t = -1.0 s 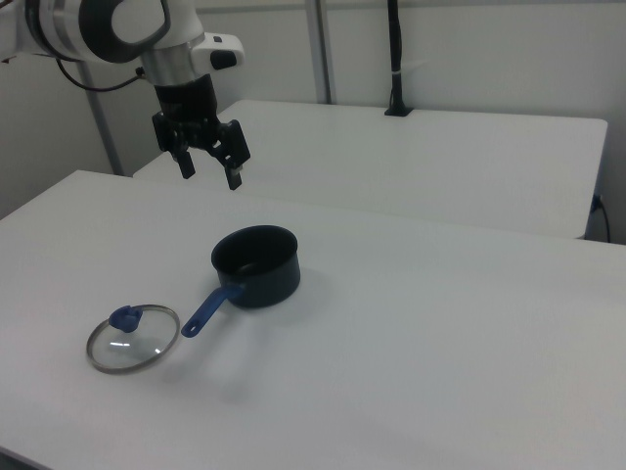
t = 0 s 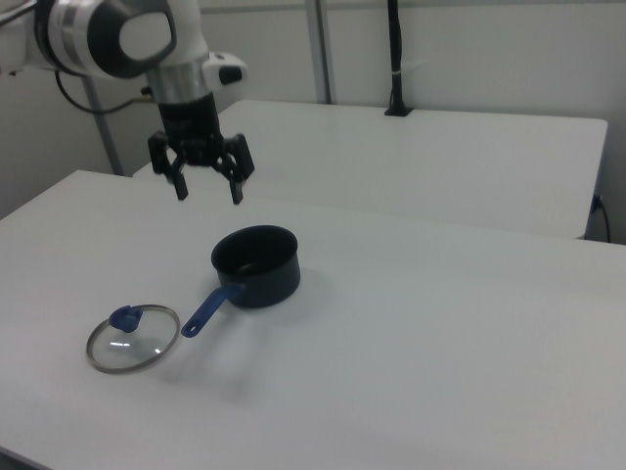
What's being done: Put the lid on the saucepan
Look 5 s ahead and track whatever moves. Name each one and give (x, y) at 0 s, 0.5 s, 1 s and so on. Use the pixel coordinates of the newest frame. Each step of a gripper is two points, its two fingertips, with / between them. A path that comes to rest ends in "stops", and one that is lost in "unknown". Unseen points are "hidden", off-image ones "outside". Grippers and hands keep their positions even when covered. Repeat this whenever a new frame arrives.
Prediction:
glass lid with blue knob: (133, 338) (133, 338) (133, 338) (133, 320) (134, 292) (134, 265) (198, 229) (228, 230) (242, 242) (250, 249) (250, 249)
gripper: (234, 201)/(184, 198) (158, 265)/(112, 263) (146, 301)/(104, 299) (142, 318)/(104, 312) (138, 325)/(112, 320) (130, 272)/(104, 268) (208, 207)/(178, 202) (257, 229)/(230, 223) (256, 238)/(232, 232) (263, 234)/(229, 226) (256, 182)/(220, 172)

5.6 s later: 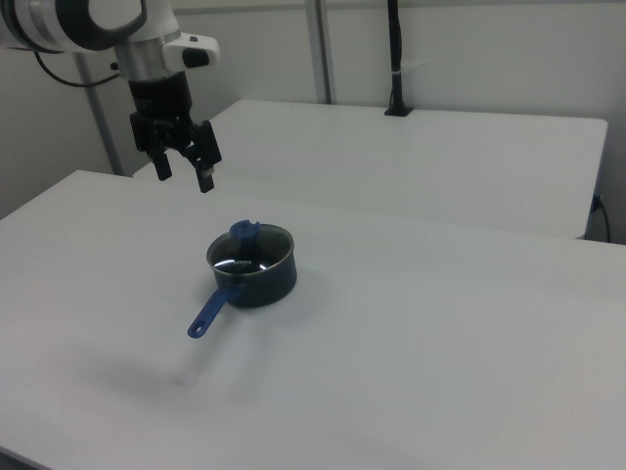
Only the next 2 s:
gripper: (204, 188)/(166, 177) (219, 186)/(177, 178) stops

